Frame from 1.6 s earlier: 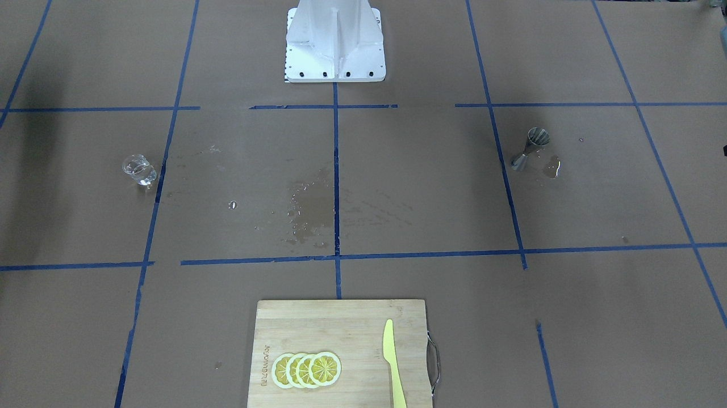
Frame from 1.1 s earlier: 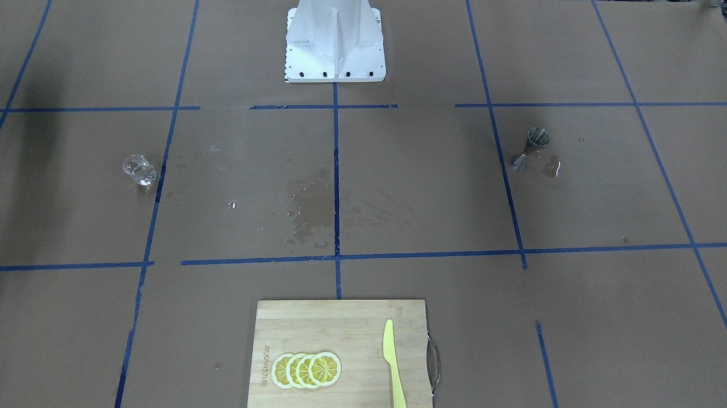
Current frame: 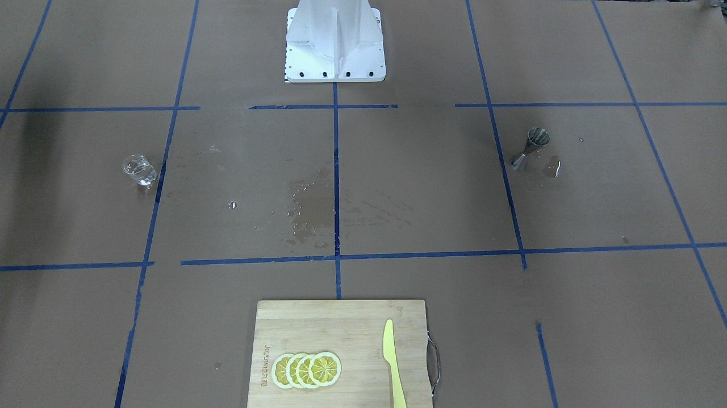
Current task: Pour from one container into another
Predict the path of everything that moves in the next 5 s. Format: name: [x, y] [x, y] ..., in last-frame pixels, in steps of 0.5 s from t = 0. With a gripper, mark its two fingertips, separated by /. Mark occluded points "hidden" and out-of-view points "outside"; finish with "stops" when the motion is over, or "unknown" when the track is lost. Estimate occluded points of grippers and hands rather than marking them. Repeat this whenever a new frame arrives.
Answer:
robot's left gripper: outside [700, 163]/[651, 141] [646, 161]/[597, 145] [621, 134]/[576, 125] [611, 125]/[573, 123] [589, 120]/[552, 119] [570, 129]/[532, 128] [552, 137]/[515, 136] [549, 144]/[512, 144] [542, 148]/[508, 149] [542, 151]/[510, 151]

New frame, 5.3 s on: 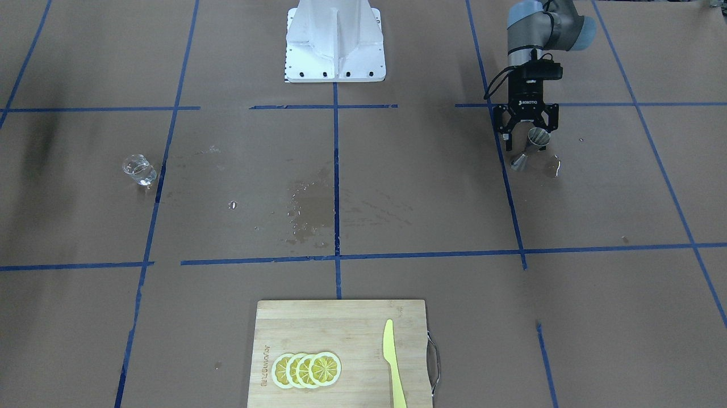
steel jigger: [530, 147] [530, 147] [530, 148] [529, 148] [531, 148] [536, 148] [546, 148] [539, 150] [523, 151] [507, 153] [485, 153]
robot's left gripper: [541, 152]/[510, 152] [537, 154]/[508, 154] [538, 156]/[509, 157] [537, 158]/[511, 159] [528, 160]/[520, 160] [533, 161]/[525, 160] [548, 160]/[539, 160] [548, 165]/[539, 165] [537, 166]/[528, 165] [511, 166]/[502, 166] [467, 165]/[458, 164]
robot's right gripper: outside outside outside outside outside outside outside outside outside [35, 181]/outside [109, 164]/[65, 182]

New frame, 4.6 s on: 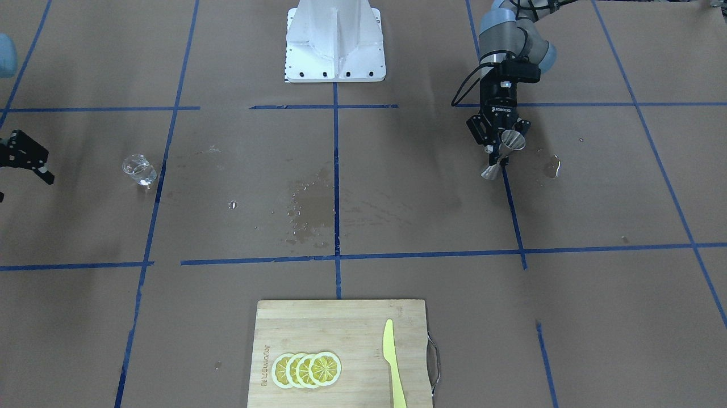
steel jigger: [504, 153] [481, 153] [458, 153] [438, 153] stops
robot's left gripper: [504, 166]/[495, 165] [461, 166]/[451, 165] [443, 168]/[433, 167] stops
robot's right gripper: [49, 182]/[3, 199] [118, 160]/[75, 177] [146, 151]/[103, 161] [152, 150]/[109, 153] [154, 141]/[111, 143] [156, 148]/[114, 149] [162, 152]/[121, 153] [159, 156]/[117, 157] [159, 166]/[117, 165] [159, 175]/[121, 174] [162, 181]/[127, 183]

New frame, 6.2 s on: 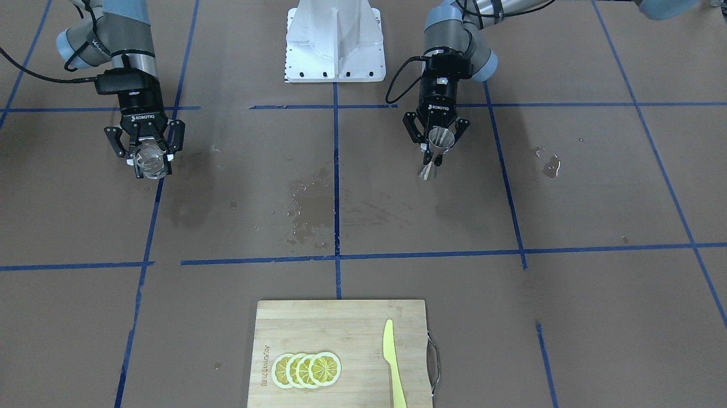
steel jigger: [436, 151] [423, 147] [411, 144] [401, 141] [391, 138] [372, 135] [356, 139] [341, 143] [336, 146] [332, 148] [329, 149]
clear glass cup: [151, 161] [191, 155] [227, 145] [260, 131] [292, 117] [306, 113] [301, 115] stops
robot's left gripper: [438, 166]/[428, 164] [423, 162]/[414, 160] [418, 159]/[408, 158] [404, 153]/[394, 151] [395, 152]/[385, 150] [376, 151]/[367, 148] [360, 155]/[351, 153] [345, 159]/[336, 156] [336, 161]/[327, 158] [334, 164]/[325, 161] [329, 164]/[321, 161]
robot's right gripper: [169, 177]/[143, 180] [217, 170]/[192, 176] [248, 160]/[223, 166] [285, 140]/[260, 147] [313, 129]/[288, 136] [323, 128]/[297, 133] [310, 134]/[284, 137] [307, 136]/[281, 138] stops

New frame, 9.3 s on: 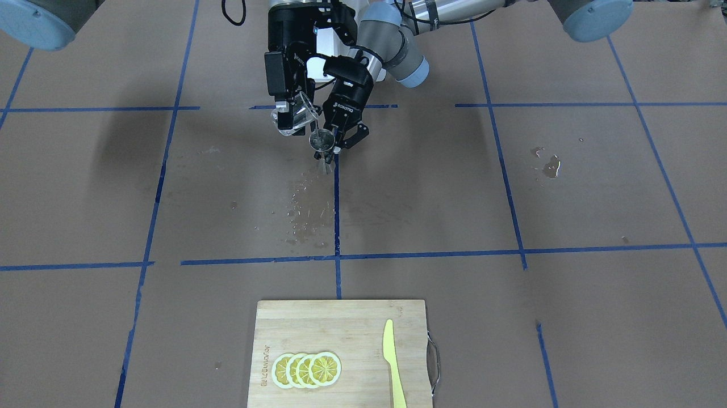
steel jigger: [324, 148] [325, 148] [358, 146] [415, 141] [470, 142] [524, 146] [577, 150] [580, 153] [578, 153] stops
clear glass cup: [298, 113] [301, 113] [269, 124] [210, 143] [182, 153] stops
robot's left gripper: [326, 163]/[317, 160] [326, 163]/[317, 159] [349, 164]/[340, 160] [400, 157]/[391, 154] [495, 155]/[485, 153] [560, 154]/[551, 153] [577, 161]/[568, 159] [580, 163]/[571, 162] [577, 163]/[568, 162] stops
robot's right gripper: [297, 135]/[285, 130] [308, 133]/[288, 129] [287, 143]/[260, 146] [218, 166]/[189, 168] [191, 174]/[162, 176] stops

